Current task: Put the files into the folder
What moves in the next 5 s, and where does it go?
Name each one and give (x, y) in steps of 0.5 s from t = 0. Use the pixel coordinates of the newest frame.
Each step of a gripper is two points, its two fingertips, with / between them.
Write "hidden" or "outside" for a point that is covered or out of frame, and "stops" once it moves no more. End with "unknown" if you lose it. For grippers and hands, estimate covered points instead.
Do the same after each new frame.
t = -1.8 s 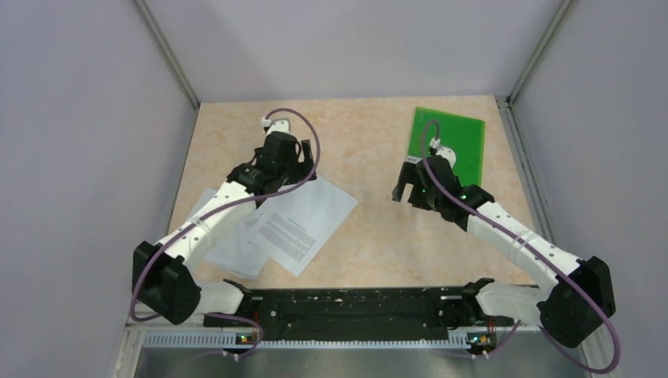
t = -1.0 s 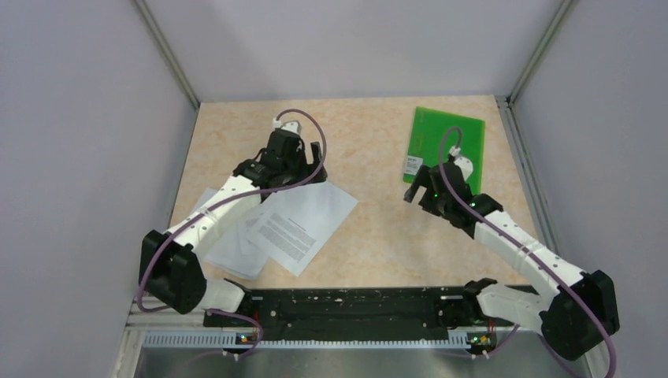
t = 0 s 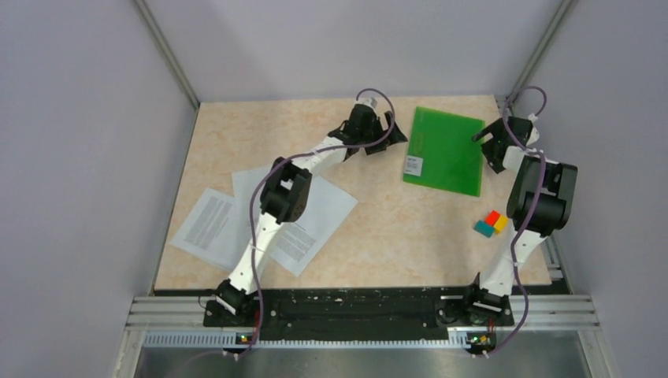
green folder: (445, 150) (435, 150) (409, 156) (384, 173) (377, 179) (377, 179) (377, 179) (377, 179) (377, 179) (376, 176) (376, 170)
robot's left gripper: (386, 148)/(406, 139) (400, 151)/(420, 141) (371, 173)/(392, 164) (349, 208)/(369, 203) (329, 148)/(353, 143) (331, 143)/(350, 142) (336, 147)/(350, 146) (338, 148)/(347, 148) (339, 148)/(344, 147) (335, 144)/(340, 143) (316, 121)/(335, 113)
robot's right gripper: (473, 140)/(488, 162) (459, 133)/(477, 151) (424, 142)/(445, 155) (396, 171)/(419, 182) (384, 203)/(404, 219) (363, 210)/(376, 228) (363, 205)/(369, 223) (368, 206)/(371, 223) (369, 200)/(371, 215) (369, 206)/(369, 208) (361, 192)/(361, 192)

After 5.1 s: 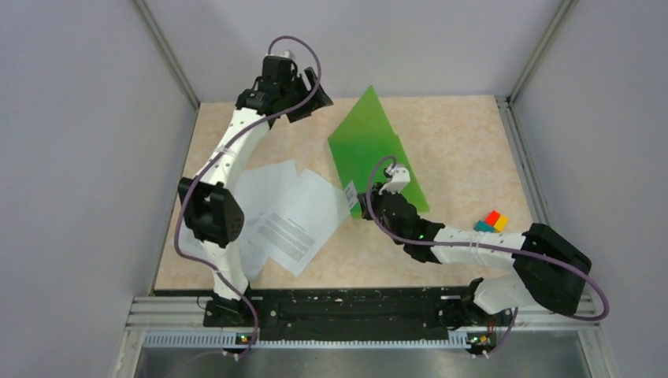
green folder: (376, 168) (366, 181) (356, 186) (347, 190) (343, 191) (342, 192) (345, 196) (350, 203) (354, 210) (345, 218) (342, 220)
robot's left gripper: (311, 114)/(331, 103) (296, 141)/(318, 129) (284, 170)/(298, 163) (268, 190)/(286, 184) (257, 198)/(277, 191) (254, 197)/(275, 190) (254, 181)/(276, 171) (275, 150)/(294, 139) (302, 158)/(317, 144) (299, 210)/(313, 201) (297, 228)/(313, 223)
robot's right gripper: (359, 193)/(359, 193) (347, 207)/(347, 207) (329, 235)/(347, 216) (321, 200)/(348, 184) (337, 199)/(354, 190) (337, 200)/(348, 195) (343, 200)/(346, 199) (347, 208)/(349, 207) (357, 220)/(358, 219) (356, 223)/(357, 222) (348, 221)/(350, 221)

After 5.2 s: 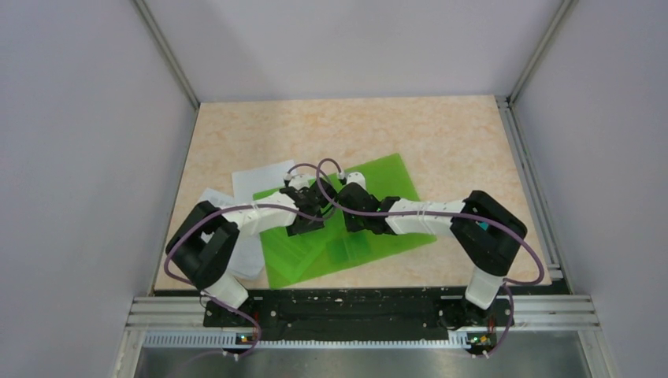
robot's left gripper: (295, 231)/(312, 226) (293, 228)/(313, 223) (271, 232)/(295, 222) (274, 241)/(287, 235) (278, 240)/(285, 236) (279, 238)/(285, 235) stops

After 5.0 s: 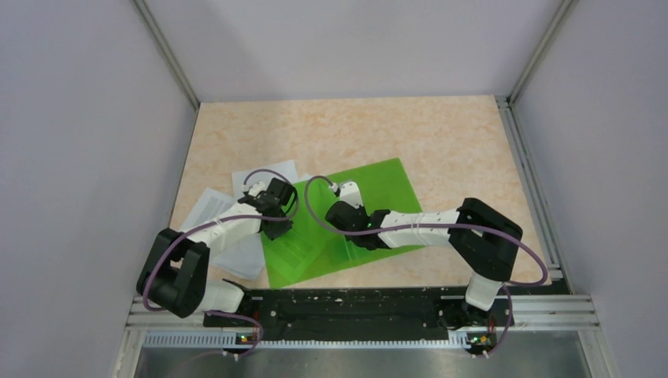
green folder: (341, 220) (341, 220) (341, 220) (341, 220) (341, 220) (341, 220) (341, 220) (341, 220) (341, 220) (345, 212) (366, 191)
robot's left gripper: (279, 234)/(284, 231) (280, 233)/(285, 231) (285, 223)/(292, 221) (287, 210)/(295, 207) (281, 208)/(290, 205) (271, 204)/(285, 199) (267, 202)/(285, 196) stops
robot's right gripper: (353, 225)/(355, 224) (349, 217)/(353, 216) (354, 199)/(367, 195) (365, 223)/(370, 222) (345, 225)/(348, 224) (335, 196)/(338, 195) (334, 190)/(344, 188) (344, 201)/(355, 197) (348, 211)/(357, 208) (348, 205)/(351, 204) (365, 180)/(368, 179)

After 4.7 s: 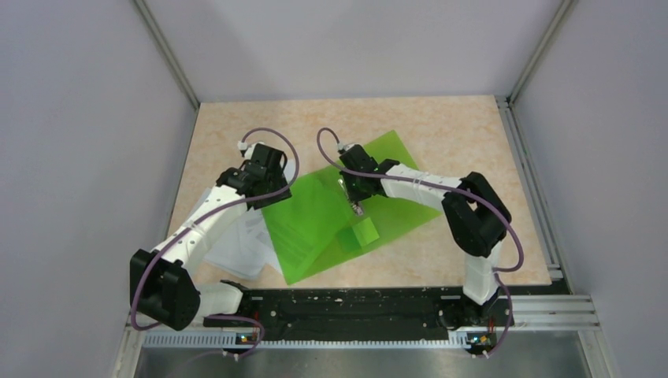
green folder: (347, 206) (383, 177) (403, 165) stops
white sheet with short text block: (302, 224) (300, 226) (300, 227) (300, 227) (300, 227) (299, 227) (285, 220) (272, 212) (269, 208) stops
robot's left gripper: (267, 202)/(284, 195) (268, 201)/(285, 194) (267, 201)/(285, 193) (262, 203)/(287, 194) (259, 218)/(285, 208) (229, 219)/(252, 199) (225, 220)/(240, 196) (229, 210)/(245, 187) (203, 240)/(212, 212) (198, 261)/(202, 231) (197, 258)/(198, 229)
robot's right gripper: (352, 197)/(354, 196) (387, 164)/(389, 164) (408, 156)/(410, 156) (397, 159)/(420, 158) (341, 227)/(365, 225) (316, 239)/(339, 242) (296, 225)/(320, 229) (283, 202)/(307, 201) (290, 195)/(315, 192) (286, 185)/(310, 182) (282, 185)/(304, 181)

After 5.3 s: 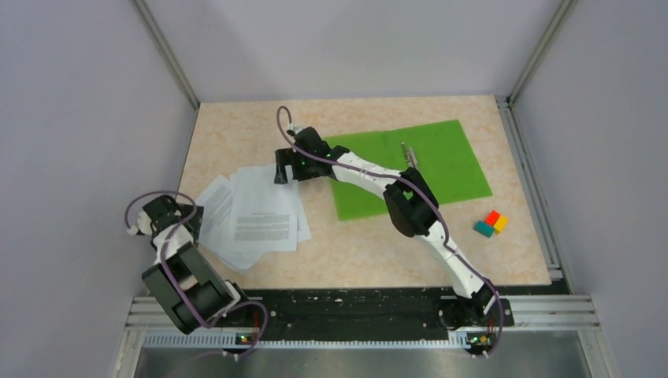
white sheet with long printed text: (233, 223) (252, 210) (260, 206) (264, 202) (268, 197) stops
robot's left gripper: (197, 243)/(202, 215) (213, 216)/(228, 193) (218, 218)/(236, 197) (226, 220)/(244, 199) (226, 211)/(247, 193) (232, 221)/(252, 201) (239, 217)/(257, 197) (234, 217)/(253, 199) (230, 204)/(252, 188) stops
robot's right gripper: (276, 183)/(298, 179) (273, 183)/(295, 177) (295, 195)/(319, 190) (283, 200)/(307, 195) (276, 194)/(299, 189) (282, 197)/(305, 191) (278, 203)/(301, 197) (284, 202)/(307, 198) (299, 209)/(323, 209) (286, 202)/(309, 204) (277, 197)/(300, 198)

